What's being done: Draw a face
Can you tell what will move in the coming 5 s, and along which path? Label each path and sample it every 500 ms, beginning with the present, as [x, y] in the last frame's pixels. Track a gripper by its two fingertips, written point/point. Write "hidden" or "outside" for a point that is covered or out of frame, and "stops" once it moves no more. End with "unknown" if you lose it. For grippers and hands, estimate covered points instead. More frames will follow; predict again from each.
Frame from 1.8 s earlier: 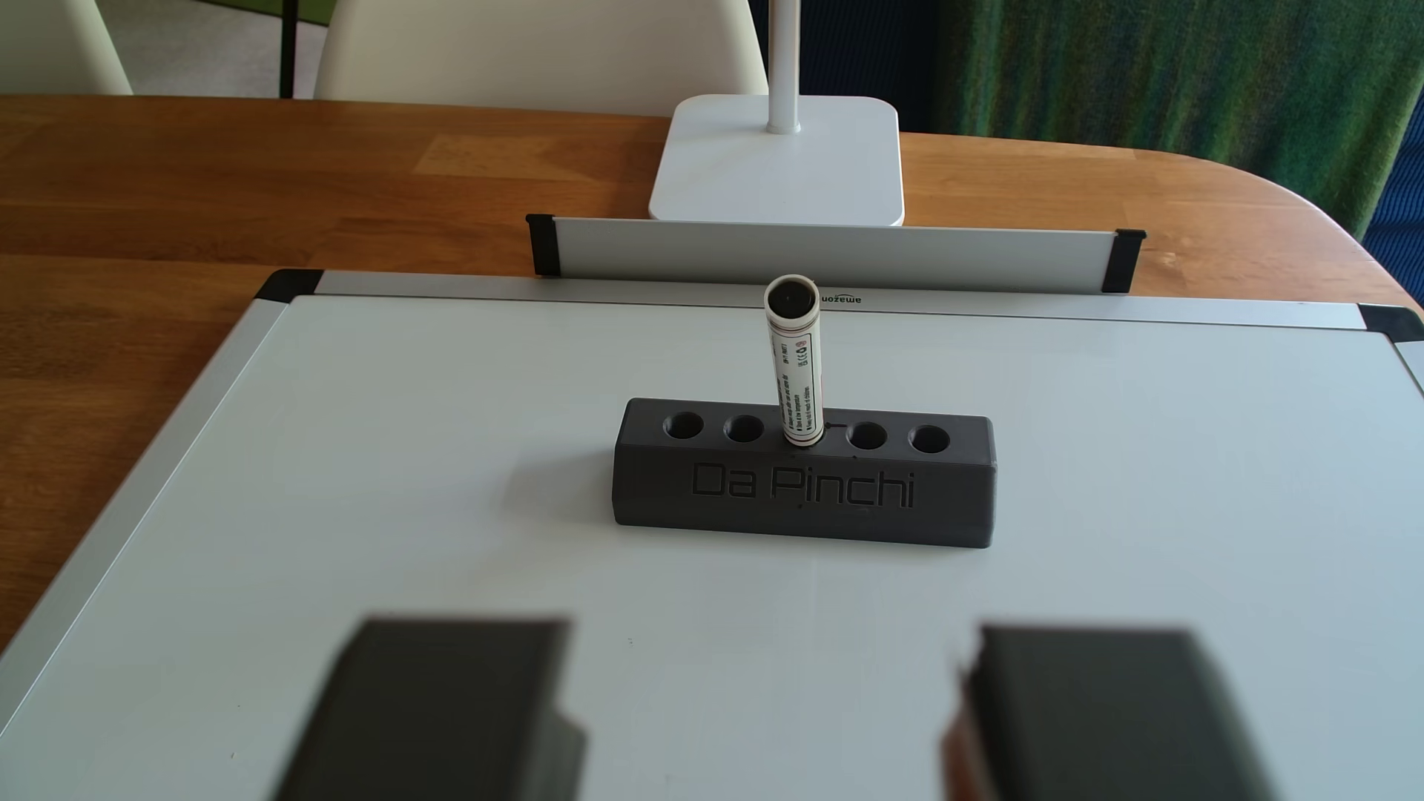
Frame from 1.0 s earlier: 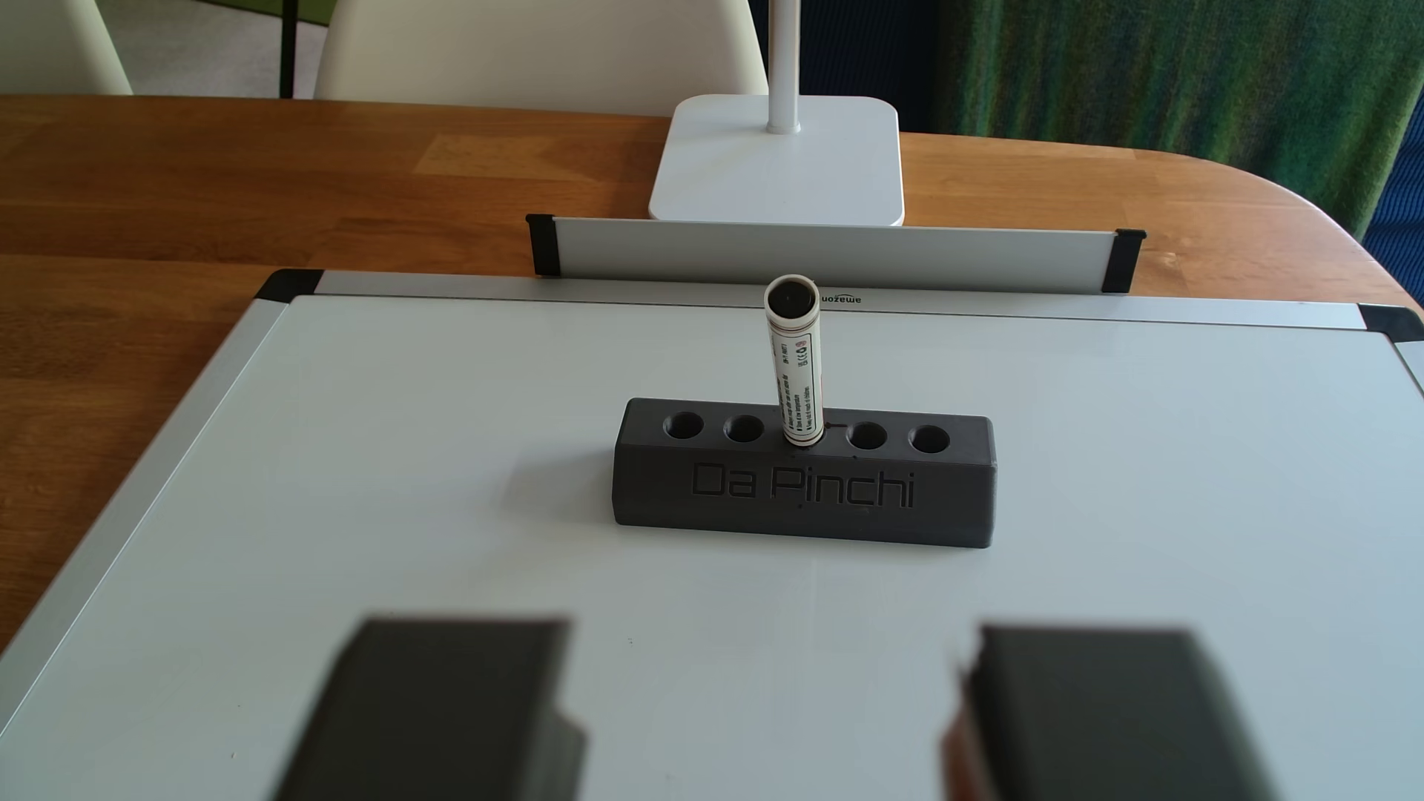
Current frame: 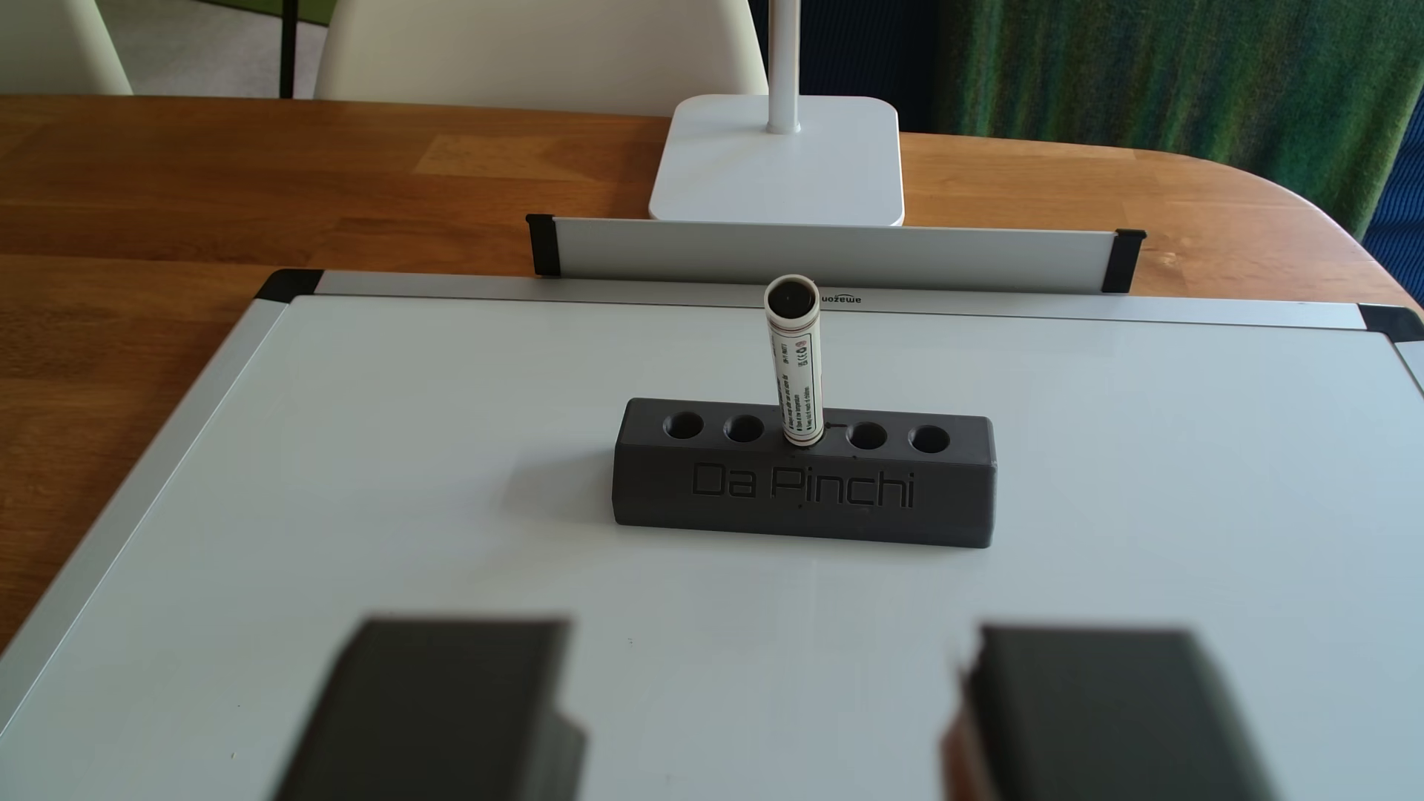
whiteboard marker: [799, 372] [803, 372] [801, 421] [781, 495] [761, 570] [741, 645] [813, 575] [826, 579] [774, 534] [785, 478] [797, 456]

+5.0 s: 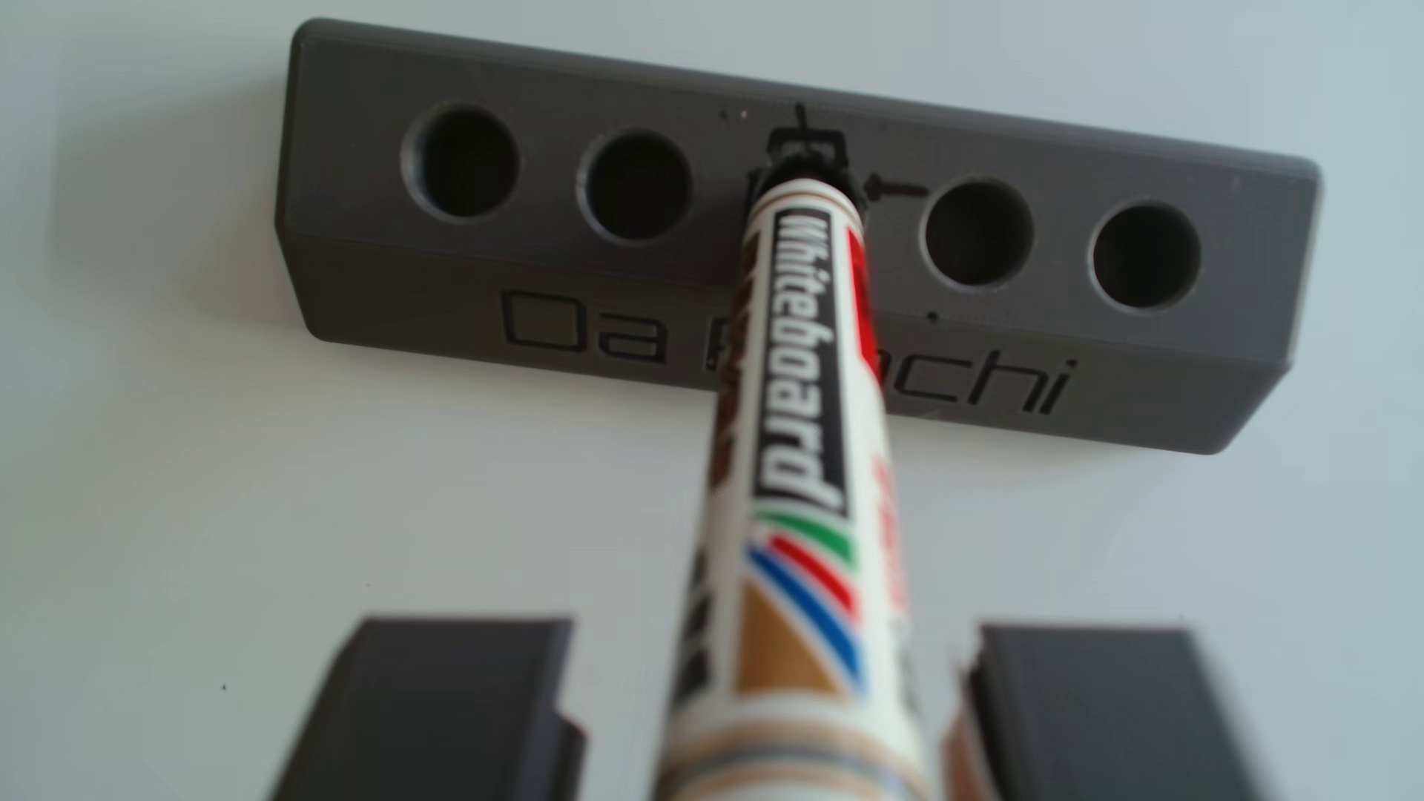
whiteboard marker: [797, 456] [795, 459] [786, 505] [782, 518] [787, 492] [790, 476] [789, 477] [773, 475] stops
black two-finger gripper: [565, 623]/[983, 630] [565, 623]/[983, 630] [565, 623]/[983, 630] [565, 623]/[983, 630] [565, 623]/[983, 630] [578, 623]/[969, 629] [611, 624]/[932, 627] [643, 623]/[900, 626] stops

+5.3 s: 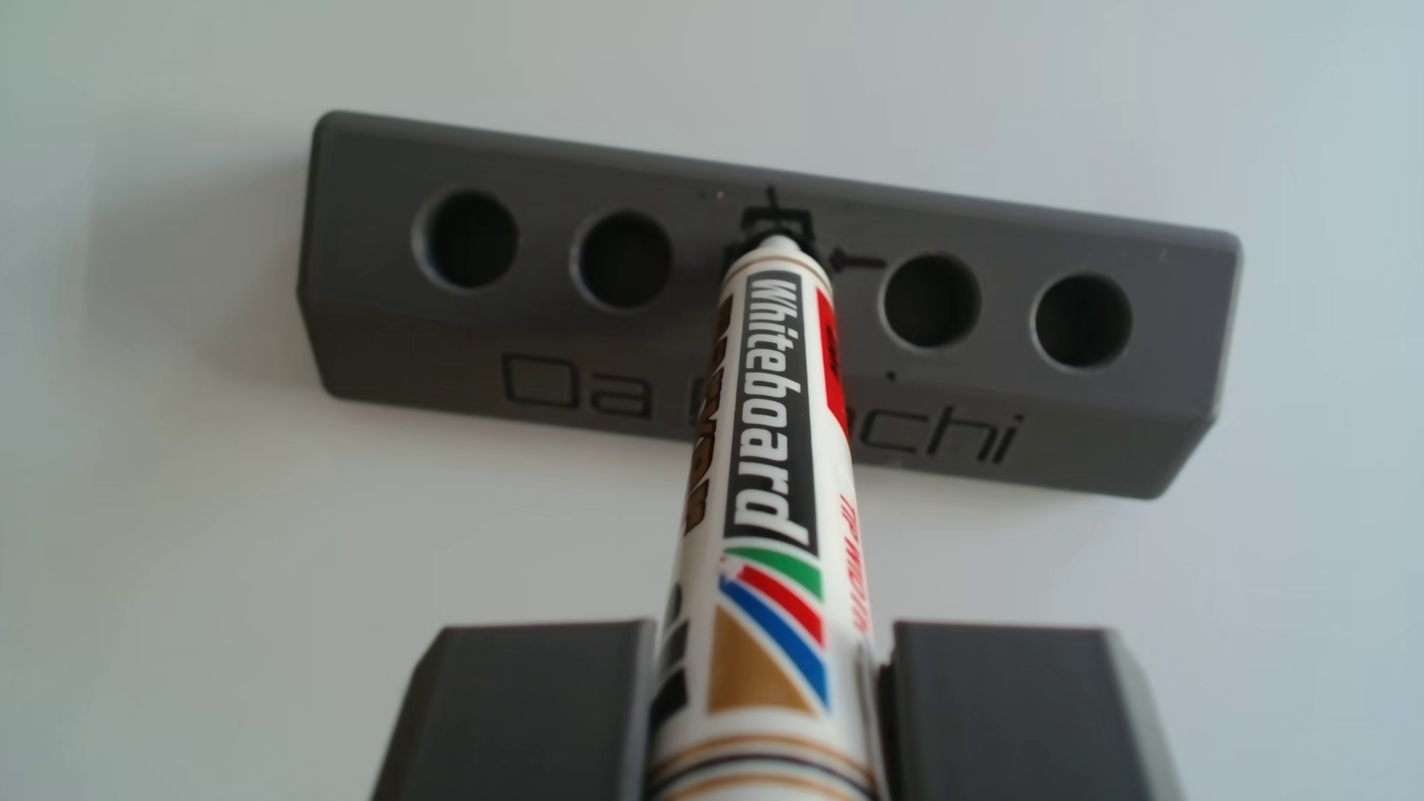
whiteboard marker: [768, 483] [766, 474] [764, 465] [763, 458] [764, 457] [765, 457] stops

